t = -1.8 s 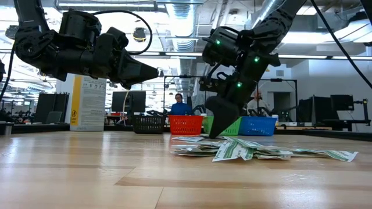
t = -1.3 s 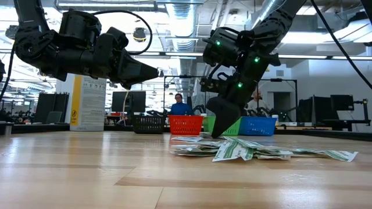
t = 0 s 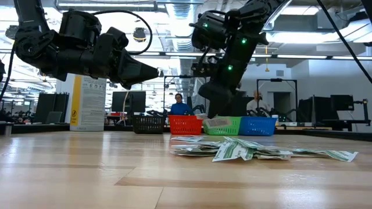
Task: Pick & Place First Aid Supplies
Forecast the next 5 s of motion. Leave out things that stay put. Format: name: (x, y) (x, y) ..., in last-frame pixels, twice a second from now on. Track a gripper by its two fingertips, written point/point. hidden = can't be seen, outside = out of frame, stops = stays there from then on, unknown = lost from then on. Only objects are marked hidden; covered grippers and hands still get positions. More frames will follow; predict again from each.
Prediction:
small wrapped bandage: (214, 121) (217, 126) (220, 131) (219, 134) (217, 135) (216, 136) (215, 136) (214, 127) (216, 119) (219, 114) (221, 111)
robot's right gripper: (210, 117)/(211, 117) (200, 121)/(200, 121) (215, 130)/(215, 130) (214, 133)/(215, 132) (209, 130)/(210, 129) (208, 132)/(210, 129) (212, 140)/(214, 137) (214, 136)/(214, 136) (212, 96)/(213, 96) (218, 99)/(219, 99) (216, 108)/(218, 107)

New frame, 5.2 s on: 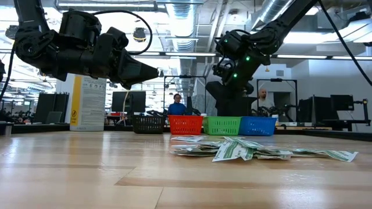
small wrapped bandage: (232, 138) (232, 138) (232, 138) (232, 138) (232, 138) (232, 138) (232, 138) (232, 138) (232, 138) (227, 121) (224, 99)
robot's right gripper: (217, 108)/(220, 107) (205, 106)/(208, 104) (215, 113)/(218, 110) (225, 116)/(228, 114) (224, 129)/(228, 128) (225, 144)/(233, 141) (226, 147)/(231, 145) (227, 147)/(229, 145) (227, 146)/(228, 145) (218, 117)/(218, 117) (216, 93)/(216, 93)

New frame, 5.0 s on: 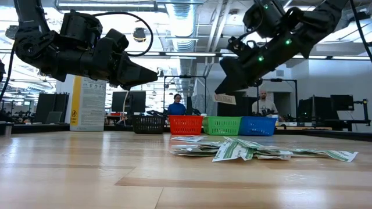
small wrapped bandage: (224, 99) (224, 96) (222, 100) (220, 110) hidden hidden hidden hidden hidden hidden hidden
robot's right gripper: (216, 93)/(216, 93) (215, 90)/(215, 90) (216, 94)/(216, 94) (214, 105)/(214, 105) (214, 105)/(216, 105) (201, 99)/(205, 99) (186, 95)/(186, 95) (198, 116)/(196, 116) (196, 117)/(198, 118) (198, 121)/(204, 122) (185, 142)/(196, 139)

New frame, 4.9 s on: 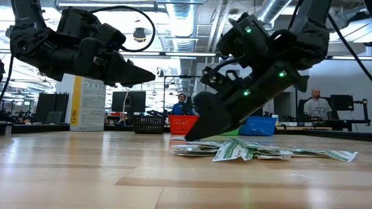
small white bandage packet: (187, 139) (187, 139) (185, 137) (192, 119) (198, 102) (205, 82) (217, 102) (220, 106) (221, 113) hidden hidden
robot's right gripper: (186, 140)/(196, 138) (189, 146)/(199, 142) (193, 146)/(197, 144) (187, 140)/(189, 139) (192, 110)/(195, 109) (208, 86)/(210, 85) (220, 105)/(223, 103) (223, 109)/(225, 107) (221, 108)/(225, 106) (210, 104)/(218, 100) (189, 100)/(190, 99)

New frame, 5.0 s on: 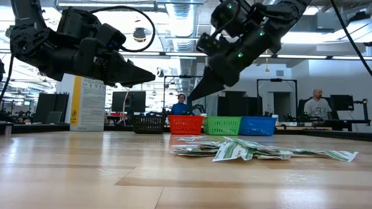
robot's right gripper: (189, 100)/(190, 99) (187, 96)/(189, 98) (185, 134)/(189, 131) (184, 142)/(189, 137) (185, 146)/(190, 143) (187, 148)/(192, 144) (187, 147)/(191, 144) (188, 147)/(190, 145) (188, 146)/(190, 145) (190, 132)/(191, 132) (191, 118)/(192, 118)

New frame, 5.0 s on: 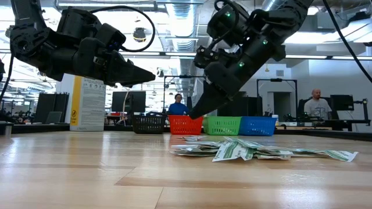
small white bandage packet: (192, 138) (192, 138) (192, 138) (190, 137) (188, 135) (192, 135) (200, 136) stops
robot's right gripper: (191, 118)/(192, 118) (189, 118)/(192, 118) (186, 151)/(193, 147) (187, 147)/(193, 144) (188, 147)/(193, 144) (192, 138)/(194, 137) (198, 116)/(200, 116) (198, 130)/(202, 129) (196, 136)/(208, 137) (201, 152)/(212, 149) (206, 152)/(211, 150)

